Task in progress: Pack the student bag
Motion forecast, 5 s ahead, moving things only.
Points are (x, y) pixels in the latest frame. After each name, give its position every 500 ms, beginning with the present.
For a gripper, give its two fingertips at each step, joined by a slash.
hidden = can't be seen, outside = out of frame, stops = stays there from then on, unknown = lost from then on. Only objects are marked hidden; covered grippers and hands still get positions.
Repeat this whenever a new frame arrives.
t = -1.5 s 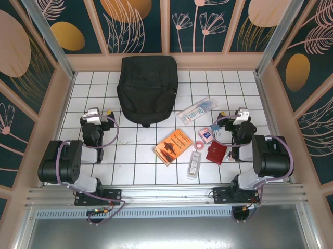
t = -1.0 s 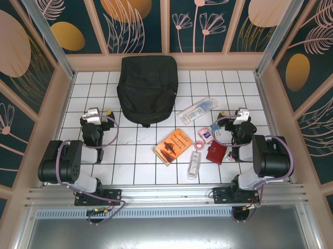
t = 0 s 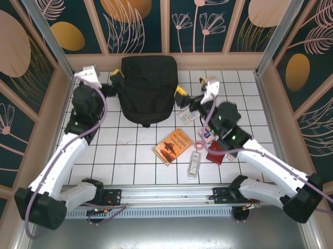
robot's left gripper: (95, 74)/(116, 71) (139, 86)/(153, 81) (165, 91)/(174, 88) (168, 97)/(174, 94) (170, 101)/(174, 99) (169, 101)/(173, 99) (167, 102)/(171, 100) (166, 102)/(171, 100) (168, 105)/(170, 104) (168, 105)/(168, 105) (165, 109)/(166, 109)
robot's right gripper: (180, 86)/(201, 79) (183, 89)/(200, 93) (185, 93)/(195, 101) (183, 97)/(191, 106) (179, 89)/(184, 97) (176, 91)/(181, 97) (174, 99)/(174, 100) (173, 99)/(173, 100) (173, 99)/(173, 100) (173, 99)/(173, 99) (172, 90)/(176, 95)

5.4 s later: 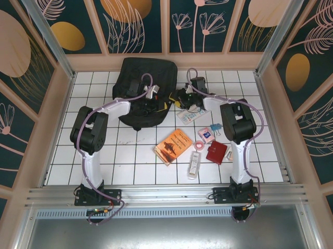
black backpack: (145, 92) (146, 93) (149, 91) (156, 88) (153, 88) (144, 95) (138, 99) (138, 99) (139, 99) (140, 98) (143, 98)
robot's left gripper: (166, 108)/(166, 107) (165, 108)/(165, 108) (159, 111)/(159, 111) (150, 112)/(151, 112) (151, 121)/(151, 121) (162, 124)/(162, 124) (165, 119)/(165, 119) (165, 119)/(166, 119) (166, 117)/(166, 117) (165, 119)/(165, 119) (161, 120)/(161, 120)
robot's right gripper: (170, 97)/(173, 102) (172, 100)/(173, 100) (176, 94)/(176, 94) (184, 89)/(184, 90) (179, 88)/(180, 89) (162, 82)/(167, 86) (183, 83)/(190, 88) (164, 107)/(171, 111) (169, 109)/(175, 114) (173, 113)/(174, 113) (178, 111)/(179, 111)

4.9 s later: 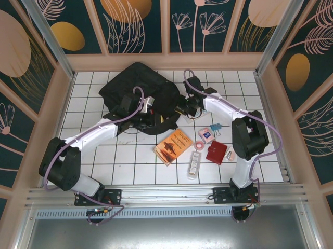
black backpack: (142, 98) (146, 97) (147, 97) (147, 96) (143, 97) (143, 97) (144, 100) (137, 108) (130, 116) (127, 119) (127, 119)
robot's left gripper: (162, 120)/(162, 120) (150, 122)/(150, 121) (141, 118)/(141, 118) (139, 115)/(139, 115) (141, 114)/(141, 114) (141, 115)/(141, 115) (147, 119)/(147, 119) (152, 123)/(153, 123) (156, 121)/(156, 121) stops
robot's right gripper: (178, 111)/(178, 111) (183, 109)/(183, 109) (185, 107)/(185, 107) (183, 103)/(188, 105) (159, 110)/(166, 118) (159, 113)/(164, 120) (182, 99)/(191, 104) (167, 100)/(175, 104) (166, 91)/(175, 95) (168, 108)/(175, 111) (167, 114)/(169, 115)

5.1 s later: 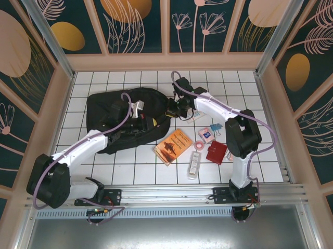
black backpack: (127, 119) (128, 119) (129, 118) (129, 118) (129, 118) (132, 119) (129, 119) (130, 120) (128, 119) (126, 123) (118, 128)
robot's left gripper: (155, 123)/(155, 123) (148, 129)/(148, 129) (135, 135)/(136, 134) (123, 120)/(133, 116) (131, 111)/(142, 108) (146, 112)/(156, 108) (158, 112)/(167, 109) (164, 113)/(164, 113) (147, 95)/(147, 95) (131, 97)/(132, 97) (129, 109)/(129, 109)
robot's right gripper: (168, 115)/(168, 115) (171, 113)/(171, 113) (174, 113)/(175, 113) (171, 103)/(180, 106) (167, 100)/(174, 102) (172, 107)/(172, 108) (167, 105)/(167, 105) (168, 107)/(168, 107) (172, 112)/(172, 113) (169, 106)/(175, 110) (197, 115)/(206, 119)

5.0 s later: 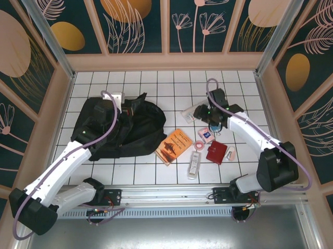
black backpack: (118, 128) (112, 131) (112, 132) (112, 132) (111, 133) (111, 134) (111, 135) (111, 137) stops
small pink and blue pack: (206, 135) (206, 135) (206, 134) (206, 134) (206, 133) (170, 123) (149, 117) hidden hidden hidden hidden
robot's left gripper: (129, 109)/(129, 109) (118, 114)/(118, 114) (116, 118)/(116, 118) (117, 118)/(117, 118) (117, 118)/(118, 118) (119, 117)/(119, 117) (119, 115)/(120, 115) (120, 113)/(120, 113) (121, 114)/(121, 114) (121, 117)/(122, 118) (121, 118)/(121, 118)
robot's right gripper: (197, 114)/(206, 118) (202, 126)/(219, 132) (196, 131)/(214, 134) (198, 135)/(214, 135) (200, 131)/(209, 132) (165, 107)/(174, 109) (131, 118)/(139, 122) (117, 115)/(130, 123) (165, 119)/(179, 124) (189, 158)/(206, 160) (188, 165)/(202, 167)

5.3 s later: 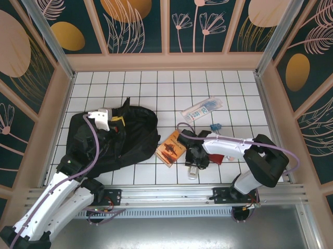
black backpack: (111, 139) (111, 139) (111, 139) (111, 139) (107, 140) (109, 141) (111, 141) (112, 141) (117, 136) (124, 127) (127, 123)
slim white translucent case: (194, 165) (190, 150) (164, 139) (136, 129) (127, 136) (126, 143) hidden hidden hidden (135, 134) (135, 134)
robot's left gripper: (121, 118)/(121, 118) (121, 118)/(121, 118) (120, 118)/(121, 118) (119, 117)/(119, 118) (119, 117)/(119, 118) (123, 119)/(124, 119) (130, 124)/(130, 124) (129, 125)/(130, 125) (120, 121)/(136, 125) (130, 101)/(149, 102) (133, 99)/(148, 100)
robot's right gripper: (191, 165)/(199, 166) (187, 152)/(195, 154) (146, 99)/(153, 103) (130, 125)/(137, 128) (113, 125)/(127, 132) (142, 112)/(151, 118) (133, 99)/(144, 108) (130, 107)/(130, 107) (135, 99)/(135, 100) (141, 90)/(141, 90) (139, 91)/(140, 91)

